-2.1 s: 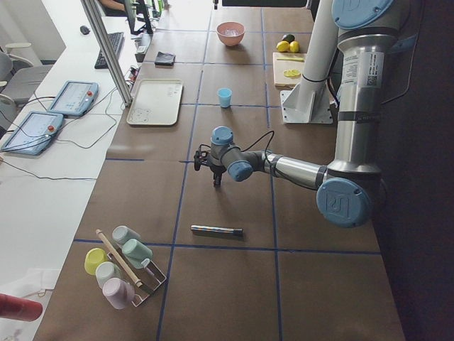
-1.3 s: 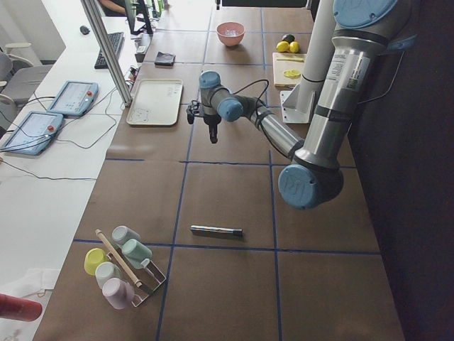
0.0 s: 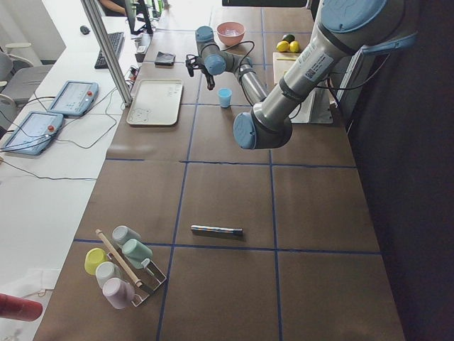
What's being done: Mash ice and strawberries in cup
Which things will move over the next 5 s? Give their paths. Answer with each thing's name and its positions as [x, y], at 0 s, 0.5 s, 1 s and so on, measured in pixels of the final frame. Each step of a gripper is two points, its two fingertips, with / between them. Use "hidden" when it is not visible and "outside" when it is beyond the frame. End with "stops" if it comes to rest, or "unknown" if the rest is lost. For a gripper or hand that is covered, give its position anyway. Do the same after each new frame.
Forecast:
robot's left gripper: [211, 90]/[209, 86] [218, 90]/[217, 86] [223, 92]/[221, 88] [223, 91]/[222, 87] [224, 94]/[221, 82] [219, 94]/[215, 82] [203, 112]/[200, 98] [191, 136]/[192, 121] [191, 180]/[196, 162] [199, 215]/[204, 195] [200, 234]/[202, 213]

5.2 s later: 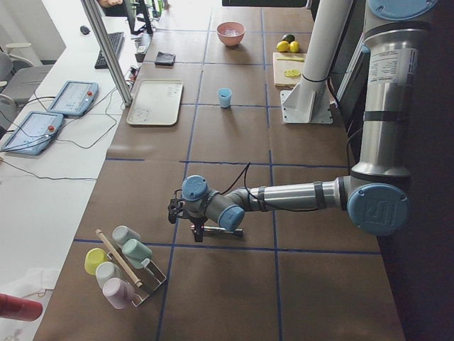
steel muddler with black tip: [217, 230] [217, 230] [217, 230] [217, 227] [215, 213] [213, 198] [210, 179] [202, 133] [196, 94] [203, 85] [210, 75]
robot's left gripper: [201, 238]/[202, 217] [200, 238]/[202, 218] [200, 241]/[203, 221] [199, 239]/[202, 219] [200, 237]/[202, 221] [200, 227]/[201, 220] [194, 176]/[196, 170] [182, 122]/[186, 117] [181, 83]/[185, 79] [188, 75]/[192, 71] [203, 63]/[207, 60]

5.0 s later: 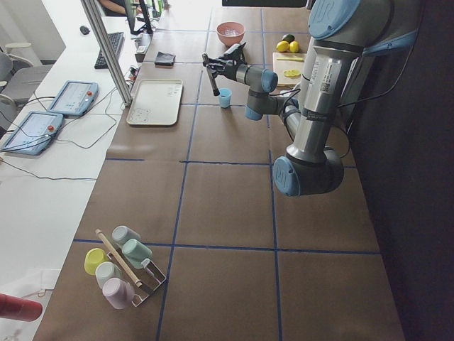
steel muddler with black tip: [211, 75] [214, 74] [218, 73] [220, 73] [219, 75] [219, 79] [220, 80] [221, 81] [219, 75] [216, 65] [214, 56]
robot's left gripper: [203, 63]/[207, 60] [212, 64]/[215, 61] [213, 64]/[216, 60] [212, 62]/[215, 58] [211, 64]/[215, 61] [211, 69]/[214, 65] [215, 71]/[218, 68] [215, 72]/[218, 69] [215, 67]/[218, 64] [214, 53]/[218, 50] [208, 41]/[212, 37]

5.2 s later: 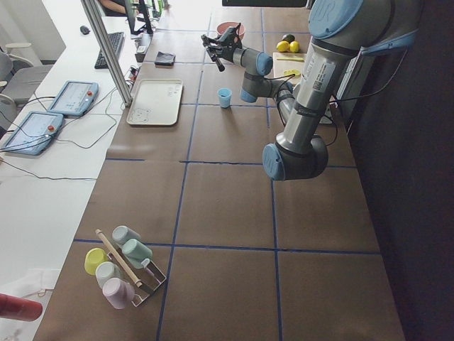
steel muddler with black tip: [213, 53] [200, 74] [199, 101] [207, 129] [215, 155] [217, 179] [220, 203] [222, 222] [221, 227] stops
robot's left gripper: [202, 45]/[206, 40] [182, 68]/[185, 63] [184, 100]/[184, 94] [193, 133]/[192, 127] [203, 162]/[201, 157] [209, 193]/[209, 187] [208, 217]/[209, 211] [205, 225]/[206, 219] [204, 230]/[205, 224] [203, 234]/[206, 217] [197, 235]/[201, 215]

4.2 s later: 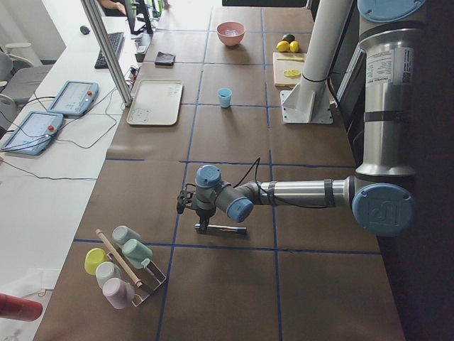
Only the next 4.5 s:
robot's left gripper: [204, 231]/[205, 223] [202, 234]/[205, 215] [190, 234]/[196, 214] [183, 231]/[189, 207] [197, 244]/[199, 218] [201, 257]/[203, 230] [204, 261]/[206, 234] stops

